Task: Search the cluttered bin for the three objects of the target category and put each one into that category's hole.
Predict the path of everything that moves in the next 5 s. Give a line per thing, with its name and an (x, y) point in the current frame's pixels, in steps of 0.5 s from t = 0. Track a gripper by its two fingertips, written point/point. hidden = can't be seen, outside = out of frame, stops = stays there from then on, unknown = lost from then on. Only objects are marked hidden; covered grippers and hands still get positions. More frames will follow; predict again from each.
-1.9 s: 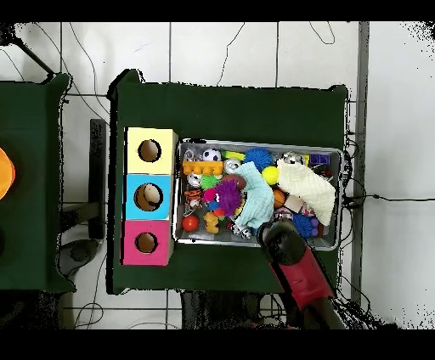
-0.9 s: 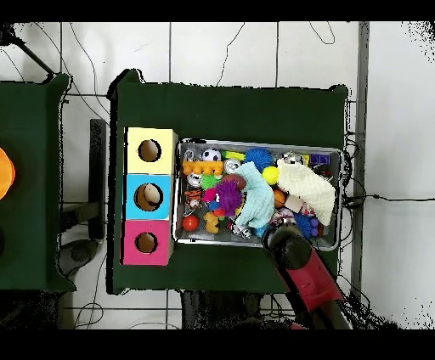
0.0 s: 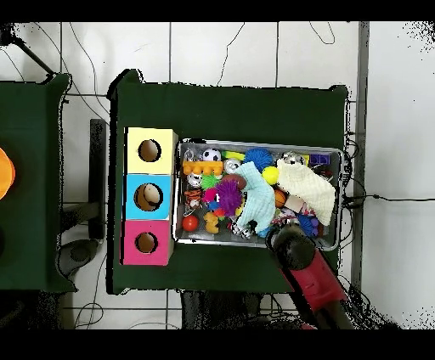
multicolored polka-dot cloth: (288, 224) (287, 225) (286, 225) (284, 224) (284, 223) (285, 220) (286, 215) stops
gripper: (291, 222)/(293, 234) (290, 225)/(291, 229) (290, 227)/(290, 227) (289, 226)/(289, 226) (286, 223)/(286, 223) (288, 222)/(288, 222) (288, 222)/(288, 222) (286, 222)/(286, 222) (290, 223)/(290, 223) (295, 221)/(299, 235) (298, 221)/(302, 235)

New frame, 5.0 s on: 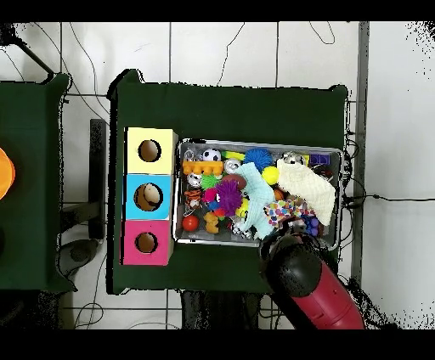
gripper: (298, 221)/(302, 236) (301, 214)/(305, 228) (299, 209)/(302, 222) (281, 210)/(284, 222) (266, 211)/(269, 224) (263, 213)/(267, 225) (267, 221)/(271, 234) (278, 225)/(282, 237) (296, 222)/(299, 234) (298, 213)/(302, 226) (286, 210)/(290, 222)

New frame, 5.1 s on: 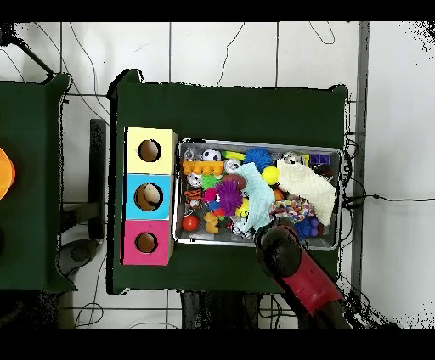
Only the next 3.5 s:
multicolored polka-dot cloth: (292, 210) (292, 210) (292, 209) (291, 209) (292, 202) (301, 181) (289, 156) (267, 136)
gripper: (283, 210)/(287, 222) (282, 212)/(284, 218) (280, 213)/(280, 213) (279, 212)/(279, 212) (275, 207)/(275, 207) (287, 187)/(287, 187) (268, 165)/(268, 165) (249, 148)/(249, 148)

